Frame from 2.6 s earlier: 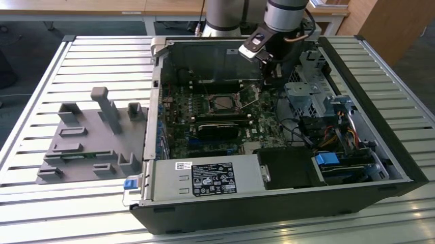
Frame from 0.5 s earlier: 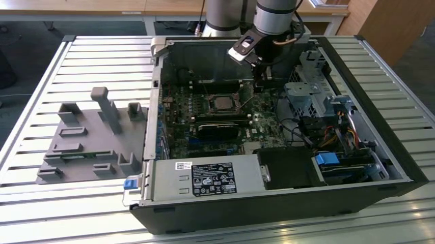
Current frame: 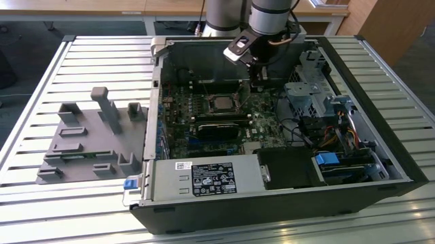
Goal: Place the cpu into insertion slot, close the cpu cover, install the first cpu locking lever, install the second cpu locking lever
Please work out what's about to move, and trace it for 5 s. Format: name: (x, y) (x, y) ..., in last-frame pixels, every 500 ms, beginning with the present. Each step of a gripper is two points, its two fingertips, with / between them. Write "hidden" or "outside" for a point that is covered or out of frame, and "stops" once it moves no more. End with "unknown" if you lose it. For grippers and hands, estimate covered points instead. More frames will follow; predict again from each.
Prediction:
metal cpu locking lever: (245, 99) (243, 98) (241, 98) (239, 98) (238, 98) (236, 98) (235, 98) (233, 98) stops
gripper: (256, 101)/(256, 101) (252, 102)/(252, 101) (249, 102)/(249, 102) (246, 103)/(246, 103) (244, 104)/(244, 104) (243, 105)/(243, 105) (241, 106)/(240, 106) (239, 106)/(239, 106) (236, 107)/(236, 106) (233, 107)/(233, 107) (231, 107)/(231, 107)

